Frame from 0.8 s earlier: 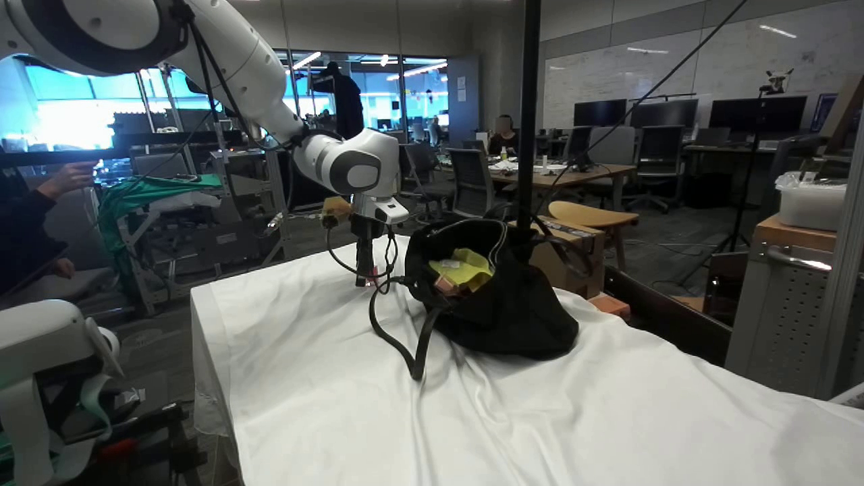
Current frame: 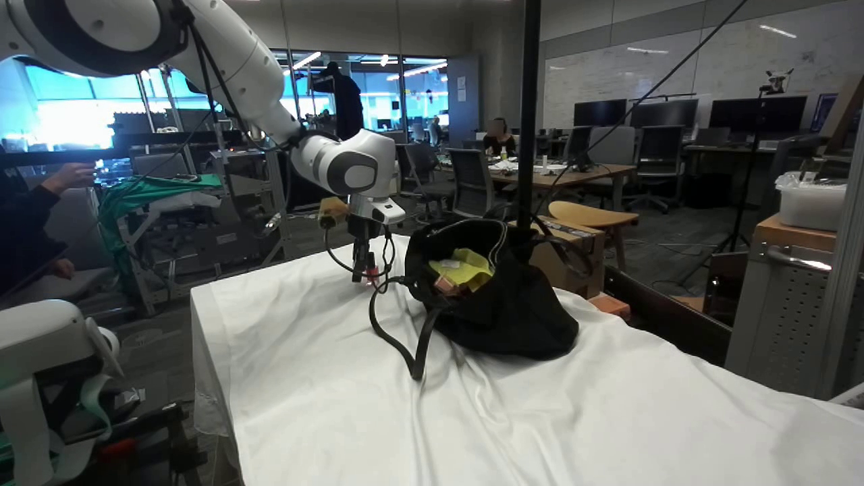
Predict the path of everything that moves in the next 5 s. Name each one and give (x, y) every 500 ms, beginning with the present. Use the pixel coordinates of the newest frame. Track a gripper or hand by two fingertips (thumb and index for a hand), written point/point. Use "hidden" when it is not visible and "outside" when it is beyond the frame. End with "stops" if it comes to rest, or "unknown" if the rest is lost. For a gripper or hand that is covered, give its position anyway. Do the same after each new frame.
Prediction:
human hand on the right: (81, 165)/(95, 165) (66, 163)/(81, 165) (62, 163)/(78, 163) (75, 163)/(94, 162) (83, 163)/(100, 163) (89, 164)/(106, 164) (95, 165)/(111, 165) (95, 164)/(111, 166) (92, 163)/(108, 166) (73, 163)/(90, 165) (40, 131)/(56, 137)
gripper: (357, 283)/(357, 279) (356, 283)/(355, 280) (354, 277)/(352, 268) (356, 273)/(352, 257) (361, 270)/(357, 255) (367, 272)/(362, 256) (367, 278)/(363, 263) (369, 283)/(365, 267) (369, 284)/(366, 272) stops

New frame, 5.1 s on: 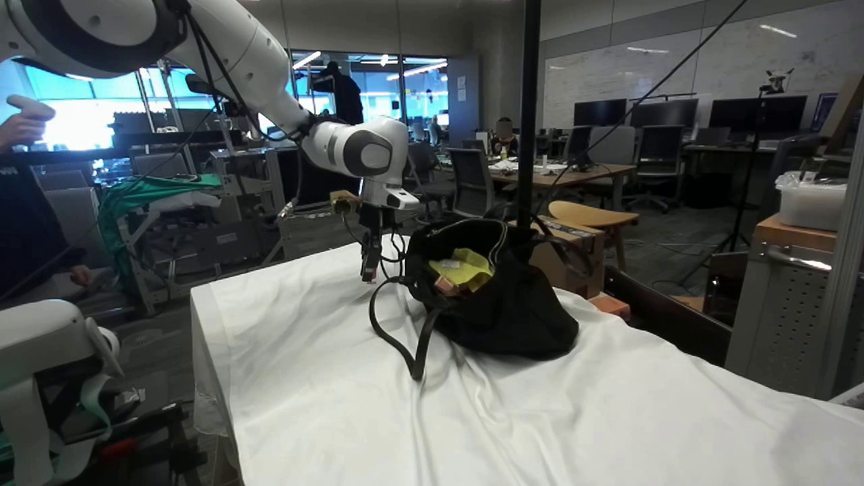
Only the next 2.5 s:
small red bottle: (371, 271) (378, 247) (405, 231) (430, 270) (444, 293) (444, 293)
human hand on the right: (30, 115)/(46, 123) (17, 85)/(33, 93) (27, 109)/(43, 117) (27, 108)/(43, 117) (27, 108)/(43, 116) outside
gripper: (368, 281)/(366, 275) (375, 255)/(372, 250) (403, 240)/(401, 236) (445, 248)/(442, 244) (453, 248)/(445, 239) (398, 231)/(384, 223)

